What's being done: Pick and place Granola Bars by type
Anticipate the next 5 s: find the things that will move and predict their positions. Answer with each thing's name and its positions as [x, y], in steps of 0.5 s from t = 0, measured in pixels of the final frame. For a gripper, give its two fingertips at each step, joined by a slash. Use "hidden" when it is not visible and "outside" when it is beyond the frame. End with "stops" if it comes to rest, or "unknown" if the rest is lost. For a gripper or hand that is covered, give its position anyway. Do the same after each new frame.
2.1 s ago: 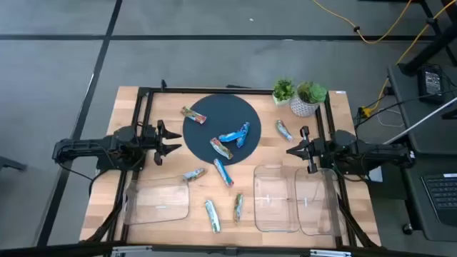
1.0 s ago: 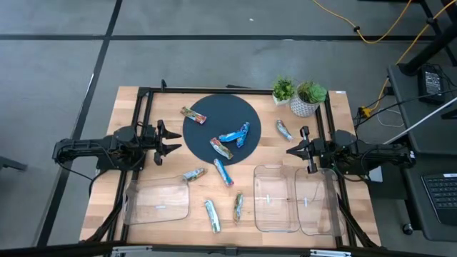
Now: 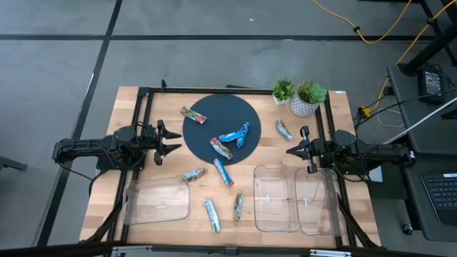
robot's left gripper: [183, 137]/[182, 146] [182, 133]/[183, 142] [180, 127]/[181, 136] [170, 104]/[172, 112] [186, 97]/[190, 106] [186, 95]/[188, 104] [191, 103]/[192, 113] [195, 109]/[194, 120] [196, 114]/[195, 124] [196, 115]/[196, 122] [194, 119]/[194, 119]
robot's right gripper: [287, 152]/[287, 151] [287, 152]/[287, 151] [287, 151]/[287, 151] [296, 144]/[296, 143] [302, 138]/[302, 137] [310, 133]/[310, 133] [308, 134]/[308, 134] [305, 136]/[305, 135] stops

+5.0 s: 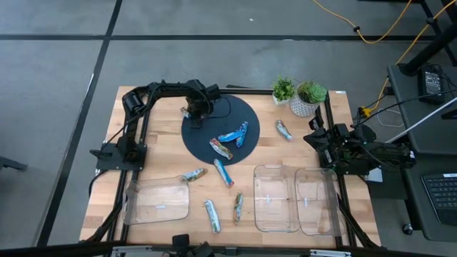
red and teal granola bar: [193, 115] [209, 110] [226, 105] [221, 118] [202, 144] hidden hidden hidden hidden hidden hidden
robot's left gripper: [194, 119]/[194, 119] [207, 109]/[207, 110] [237, 100]/[237, 100] [227, 125]/[227, 125] [206, 145]/[206, 146] [184, 188]/[184, 189] [168, 197]/[168, 197] [173, 205]/[173, 205] [170, 203]/[170, 203] [169, 202]/[171, 203] [172, 198]/[175, 201]

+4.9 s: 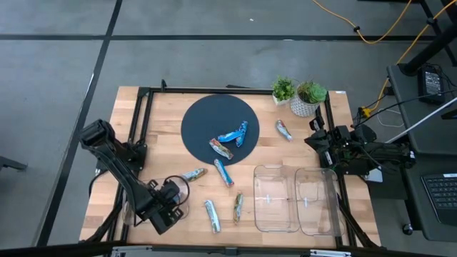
blue granola bar: [230, 136] [230, 136] [230, 136] [230, 136] [230, 136] [230, 136] [231, 136] [232, 136] [234, 134] [245, 125] [262, 114]
robot's left gripper: [171, 199]/[174, 202] [175, 195]/[178, 198] [192, 177]/[194, 181] [221, 144]/[222, 148] [234, 132]/[235, 138] [230, 129]/[233, 137] [229, 131]/[232, 139] [229, 134]/[231, 142] [228, 137]/[231, 141] [245, 125]/[245, 125] [270, 103]/[271, 104]
robot's right gripper: [305, 140]/[304, 139] [305, 140]/[304, 139] [305, 140]/[305, 139] [305, 140]/[304, 139] [304, 140]/[303, 139] [303, 137]/[303, 136] [303, 133]/[303, 133] [303, 133]/[302, 133] [302, 134]/[302, 133] [303, 133]/[302, 133] [302, 130]/[302, 127]

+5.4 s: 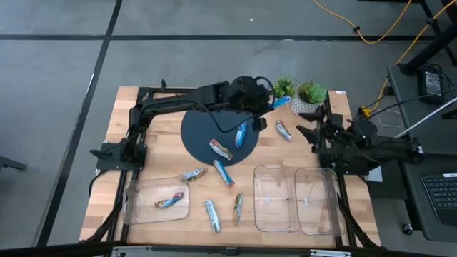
blue granola bar: [276, 104] [280, 108] [281, 109] [284, 110] [300, 118] [310, 138] [290, 169] [281, 187] hidden hidden [272, 201]
robot's left gripper: [274, 108]/[274, 108] [278, 111]/[278, 111] [276, 111]/[276, 111] [269, 110]/[270, 116] [252, 113]/[255, 122] [244, 119]/[246, 128] stops
robot's right gripper: [296, 125]/[298, 113] [279, 111]/[283, 97] [276, 108]/[276, 105] [282, 109]/[283, 107] [297, 118]/[297, 116] [305, 139]/[304, 137] [285, 177]/[284, 175] [274, 193]/[274, 191] [269, 196]/[269, 194] [269, 197]/[268, 191] [273, 187]/[273, 177]

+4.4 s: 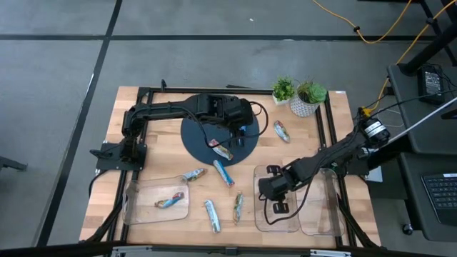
blue granola bar: [241, 134] [241, 134] [241, 134] [241, 134] [241, 134] [241, 133] [243, 123] [249, 115] [256, 114] [261, 114] [262, 117]
robot's left gripper: [244, 122]/[245, 132] [244, 120]/[245, 130] [239, 125]/[241, 134] [238, 133]/[242, 141] [236, 136]/[242, 145] [237, 137]/[241, 141] [242, 129]/[244, 131] [249, 109]/[250, 112] [254, 113]/[256, 116] [258, 123]/[258, 126] [259, 124]/[259, 128]
robot's right gripper: [269, 197]/[268, 193] [272, 191]/[272, 181] [279, 168]/[280, 158] [290, 149]/[290, 138] [295, 143]/[295, 132] [296, 143]/[295, 132] [296, 142]/[296, 131] [287, 141]/[287, 131] [280, 129]/[280, 113] [266, 124]/[262, 110] [262, 121]/[257, 110]

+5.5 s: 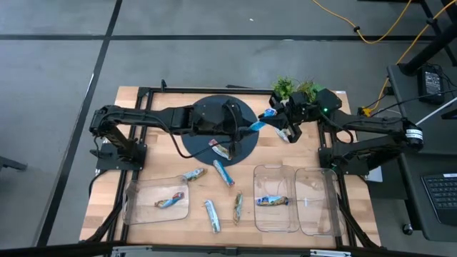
blue granola bar: [262, 120] [283, 132] [297, 150] [289, 165] hidden hidden [269, 186] stops
robot's left gripper: [255, 126]/[256, 132] [239, 122]/[241, 134] [238, 118]/[241, 129] [236, 120]/[239, 131] [231, 131]/[233, 141] [231, 133]/[233, 143] [232, 136]/[233, 146] stops
robot's right gripper: [260, 117]/[259, 116] [281, 126]/[280, 124] [295, 154]/[294, 152] [281, 163]/[281, 161] [269, 178]/[269, 176] [268, 184]/[268, 182] [266, 187]/[267, 181] [280, 173]/[283, 163] [288, 144]/[292, 135] [285, 139]/[294, 127] [283, 136]/[292, 126]

